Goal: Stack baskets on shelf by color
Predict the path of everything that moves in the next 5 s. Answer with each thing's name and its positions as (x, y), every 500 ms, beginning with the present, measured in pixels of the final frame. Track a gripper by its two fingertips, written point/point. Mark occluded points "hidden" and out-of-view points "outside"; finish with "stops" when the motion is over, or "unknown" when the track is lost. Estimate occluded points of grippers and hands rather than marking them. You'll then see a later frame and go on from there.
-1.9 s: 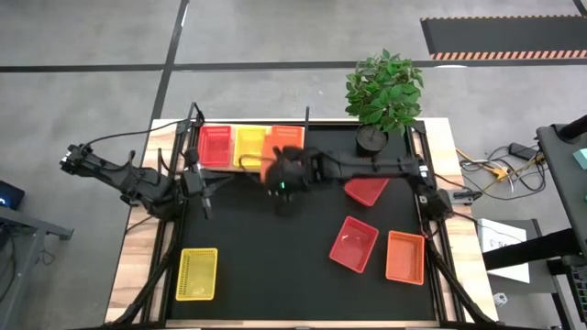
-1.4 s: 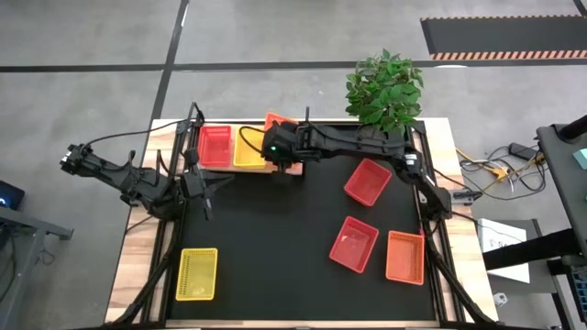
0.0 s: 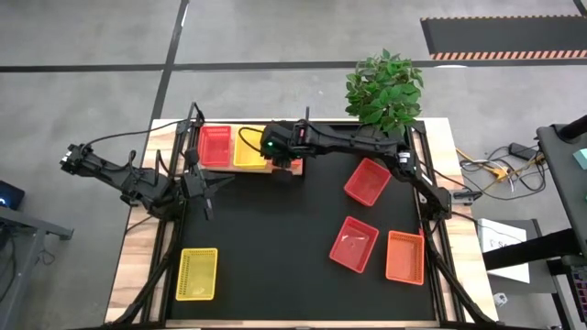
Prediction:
left gripper: (234, 177)/(228, 173) (234, 177)/(228, 173) (234, 177)/(229, 173) (239, 181)/(234, 177) (253, 201)/(250, 196) (260, 224)/(257, 217) (233, 259)/(229, 249) (209, 289)/(201, 279) (203, 293)/(187, 291) (199, 290)/(189, 290) (196, 287)/(191, 287)
right gripper: (281, 160)/(284, 159) (278, 162)/(285, 159) (275, 163)/(286, 159) (276, 166)/(286, 161) (284, 183)/(290, 172) (291, 198)/(295, 182) (299, 206)/(302, 188) (305, 212)/(308, 192) stops

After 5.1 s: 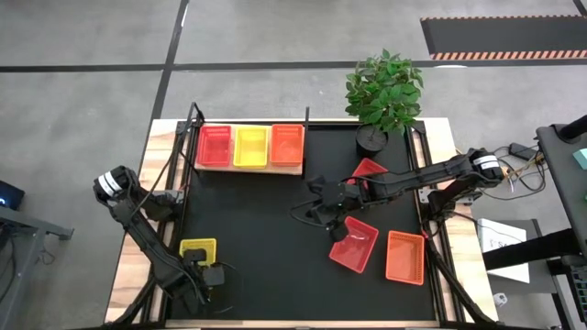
yellow plastic basket: (196, 264) (213, 258) (231, 241) (253, 186) (250, 162) (247, 139) (247, 137) (248, 140) (249, 142) stops
left gripper: (195, 286)/(191, 286) (208, 278)/(204, 277) (224, 260)/(221, 258) (248, 206)/(245, 204) (247, 182)/(244, 181) (246, 158)/(242, 158) (246, 155)/(243, 155) (247, 158)/(244, 158) (248, 160)/(244, 160) (250, 161)/(242, 161) (251, 166)/(240, 164)
right gripper: (305, 214)/(308, 193) (314, 213)/(319, 192) (322, 213)/(329, 191) stops

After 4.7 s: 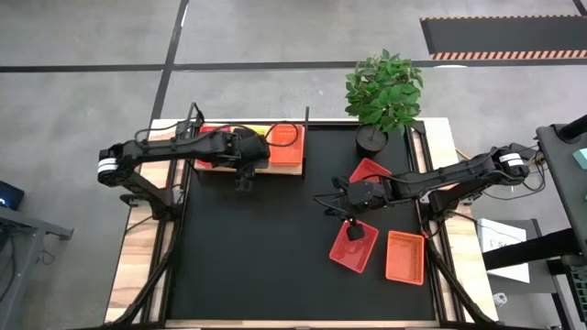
red plastic basket: (368, 182) (368, 182) (368, 182) (368, 182) (368, 182) (368, 182) (367, 182) (366, 183) (348, 186) (318, 197) (304, 204)
left gripper: (251, 161)/(240, 161) (250, 169)/(240, 166) (253, 170)/(243, 166) (259, 174)/(251, 169) (271, 213)/(268, 210) (268, 223)/(267, 221) (263, 218)/(263, 217) (264, 219)/(263, 217) (266, 220)/(265, 218) (268, 221)/(267, 219) (273, 223)/(272, 219)
right gripper: (323, 213)/(330, 191) (323, 213)/(330, 191) (323, 213)/(330, 191) (323, 213)/(330, 191) (323, 227)/(326, 203) (333, 220)/(337, 199) (345, 205)/(349, 190) (349, 198)/(353, 191) (338, 199)/(342, 196) (319, 209)/(321, 206) (311, 216)/(312, 209)

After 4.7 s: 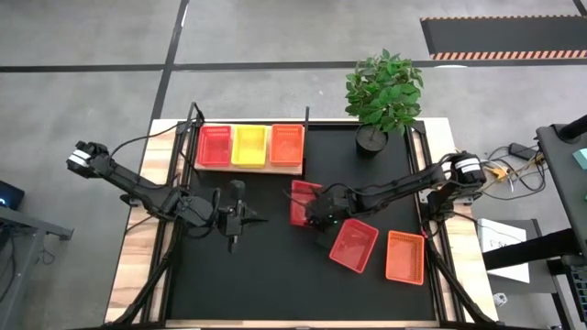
red plastic basket: (305, 204) (304, 204) (302, 204) (301, 204) (301, 204) (301, 204) (302, 205) (300, 204) (267, 184) (217, 148) (210, 138)
left gripper: (269, 221)/(268, 219) (276, 224)/(275, 219) (284, 227)/(282, 218) (295, 227)/(293, 216) (309, 222)/(305, 211) (306, 220)/(301, 210) (301, 219)/(298, 213) (295, 218)/(293, 214) (263, 202)/(260, 199) (215, 168)/(212, 166) (210, 158)/(207, 157)
right gripper: (311, 214)/(313, 211) (311, 216)/(312, 208) (310, 218)/(311, 204) (316, 218)/(318, 200) (328, 217)/(333, 194) stops

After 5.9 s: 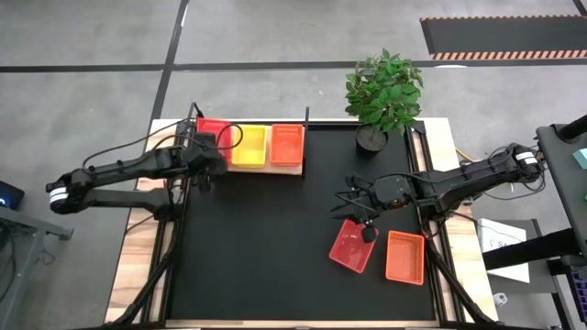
left gripper: (212, 160)/(208, 159) (211, 162)/(206, 161) (213, 163)/(206, 160) (221, 164)/(212, 160) (233, 171)/(224, 166) (254, 195)/(251, 191) (271, 230)/(271, 227) (278, 241)/(278, 238) (283, 245)/(283, 242) (284, 245)/(284, 243) (278, 240)/(278, 238)
right gripper: (331, 217)/(335, 194) (331, 217)/(335, 194) (331, 217)/(335, 194) (331, 217)/(335, 194) (331, 217)/(335, 194) (330, 217)/(335, 194) (328, 217)/(336, 194) (328, 229)/(333, 204) (328, 244)/(329, 218) (330, 255)/(330, 231) (334, 259)/(338, 241)

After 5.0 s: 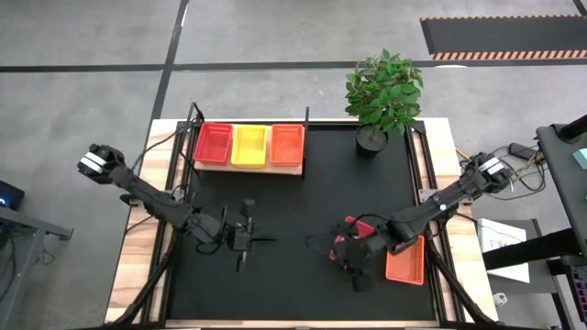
red plastic basket: (354, 244) (354, 244) (354, 244) (348, 242) (337, 244) (329, 244) (318, 243) (303, 238) (291, 219) (275, 176) (266, 150)
left gripper: (278, 240)/(278, 238) (264, 230)/(264, 228) (257, 225)/(257, 223) (260, 227)/(260, 225) (260, 227)/(260, 225) (260, 227)/(260, 225) (260, 227)/(260, 225) (258, 227)/(258, 225) (252, 219)/(252, 217) (239, 204)/(239, 202) (232, 195)/(232, 192)
right gripper: (334, 259)/(338, 241) (337, 260)/(344, 250) (340, 260)/(345, 257) (340, 260)/(344, 258) (337, 262)/(340, 259) (333, 262)/(337, 259) (325, 260)/(329, 257) (312, 256)/(315, 252) (300, 238)/(303, 234) (283, 196)/(286, 192) (272, 171)/(275, 167)

